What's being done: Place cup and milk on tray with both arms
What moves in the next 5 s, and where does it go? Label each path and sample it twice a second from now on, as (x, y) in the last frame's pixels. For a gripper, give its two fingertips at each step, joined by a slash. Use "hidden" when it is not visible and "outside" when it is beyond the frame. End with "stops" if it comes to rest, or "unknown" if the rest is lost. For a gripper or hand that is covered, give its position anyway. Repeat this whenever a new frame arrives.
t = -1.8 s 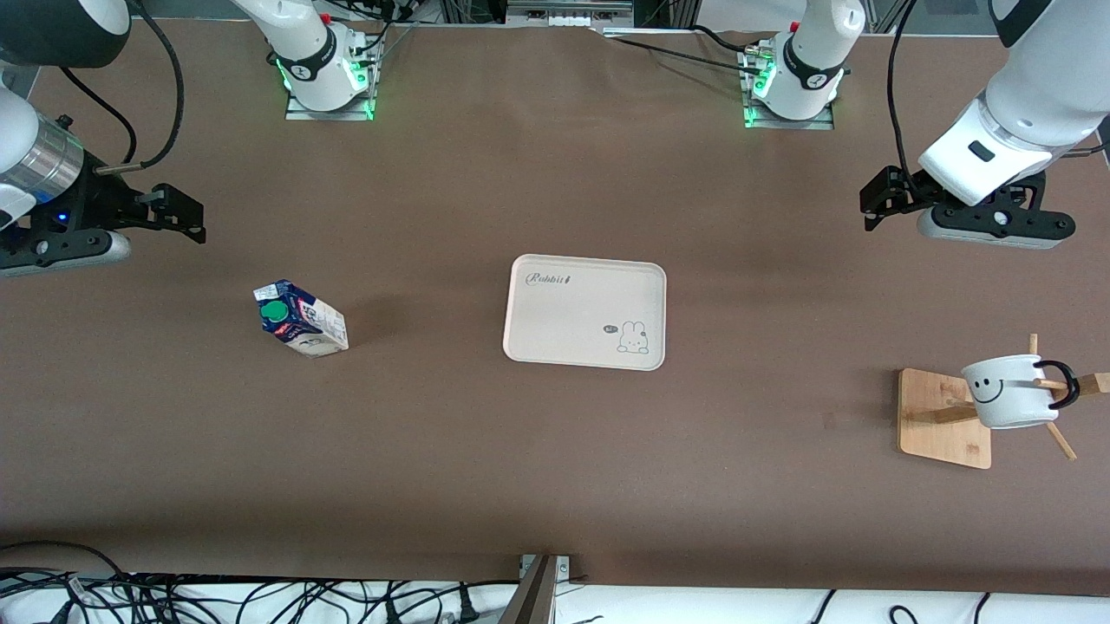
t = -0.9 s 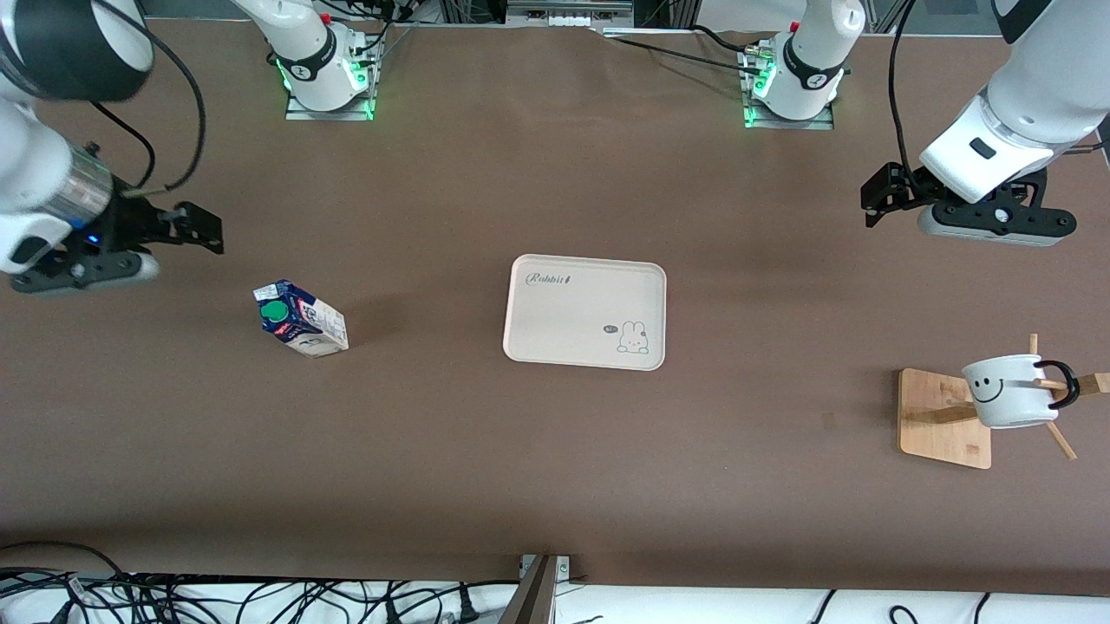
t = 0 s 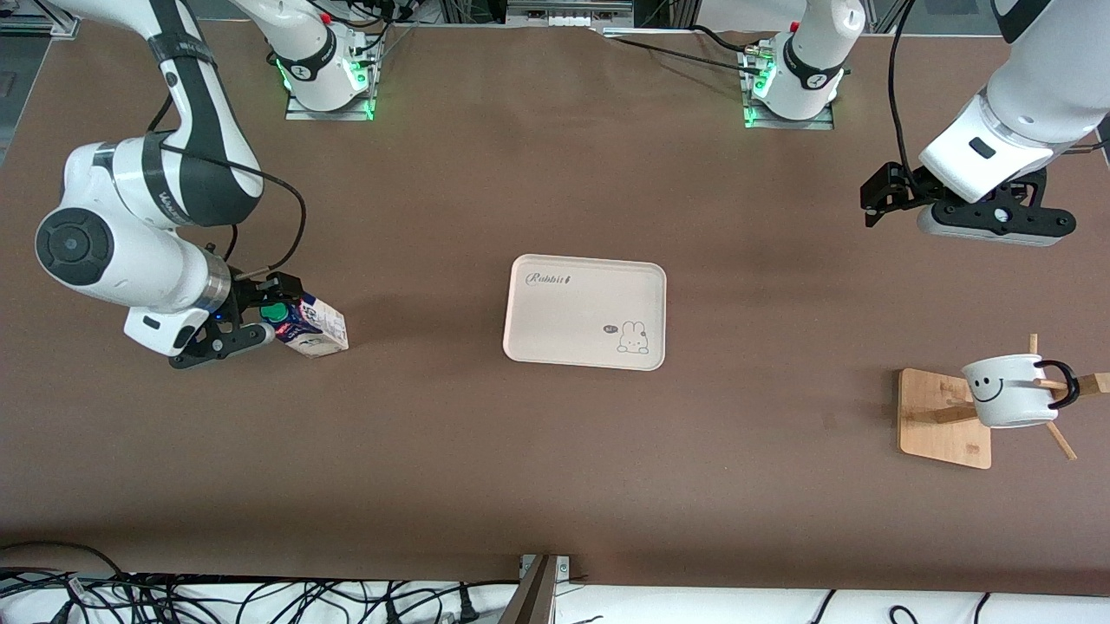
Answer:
blue and white milk carton: (302, 319) (324, 319) (347, 319) (370, 319) (448, 310) (526, 300) (545, 298) stops
robot's left gripper: (869, 221)/(941, 229) (869, 221)/(941, 229) (869, 221)/(941, 229) (869, 221)/(941, 229) (869, 219)/(940, 227) (870, 219)/(941, 226) (870, 219)/(941, 226) (865, 244)/(937, 252) (888, 296)/(962, 301) (947, 354)/(1016, 345) (961, 349)/(1013, 333)
robot's right gripper: (240, 316)/(294, 299) (258, 313)/(306, 298) (277, 309)/(295, 303) (348, 295)/(368, 291) (505, 274)/(525, 273) (534, 279)/(554, 279) (511, 286)/(560, 289) (377, 266)/(437, 270) (213, 235)/(276, 233) (112, 197)/(178, 192) (123, 204)/(193, 197)

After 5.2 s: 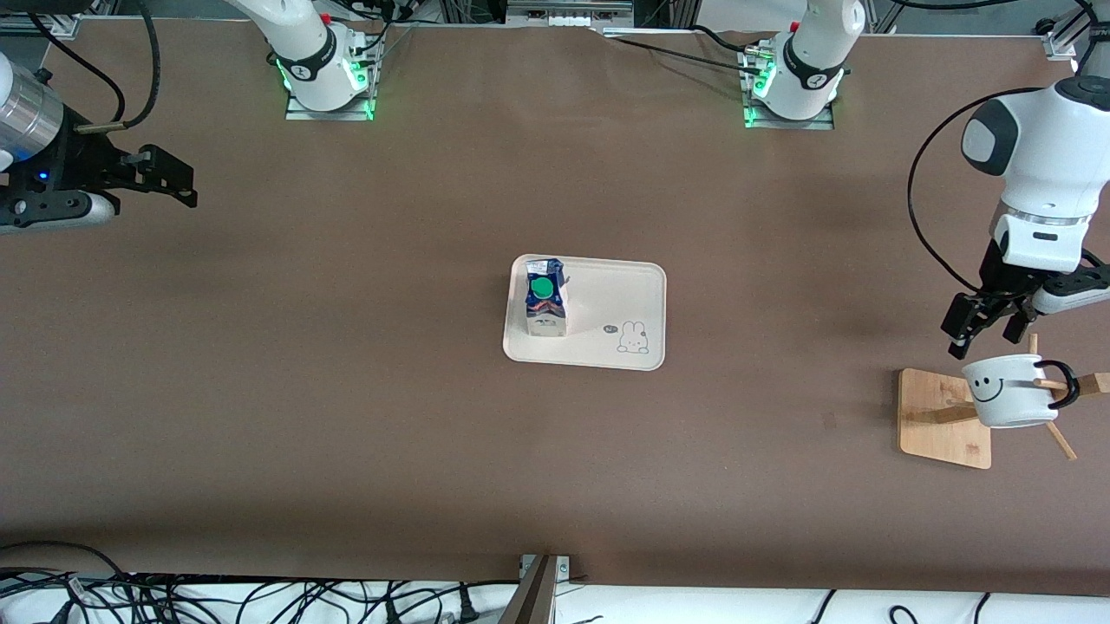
white smiley cup: (1013, 390) (1013, 390) (1013, 391) (1018, 402) (1001, 399) (941, 356) (880, 312) hidden hidden hidden hidden
robot's left gripper: (958, 357)/(1008, 342) (970, 382)/(1004, 362) (983, 403)/(1005, 382) (981, 402)/(984, 399) (966, 400)/(969, 398) (906, 372)/(910, 370) (847, 295)/(853, 294) (731, 291)/(737, 290) (635, 279)/(640, 279) (615, 295)/(620, 295) (618, 298)/(623, 298)

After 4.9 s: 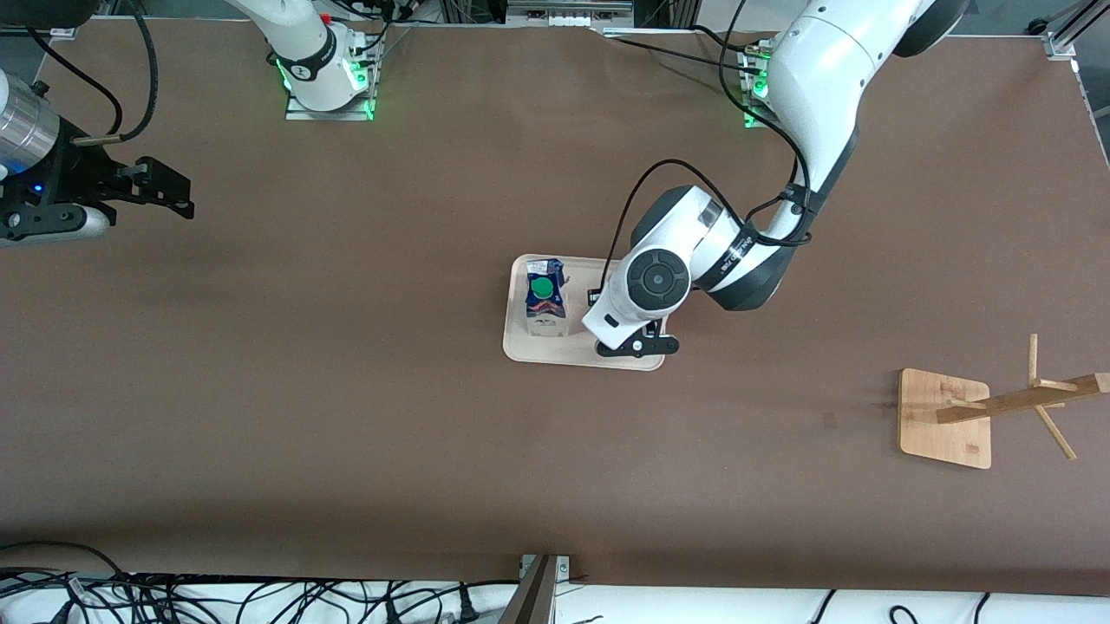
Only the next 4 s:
robot's left gripper: (618, 298)/(623, 298) (610, 292)/(615, 292) (605, 293)/(613, 292) (597, 311)/(636, 304) (651, 309)/(705, 306) (795, 302)/(860, 307) (861, 250)/(930, 252) (924, 237)/(993, 239) (912, 236)/(982, 243)

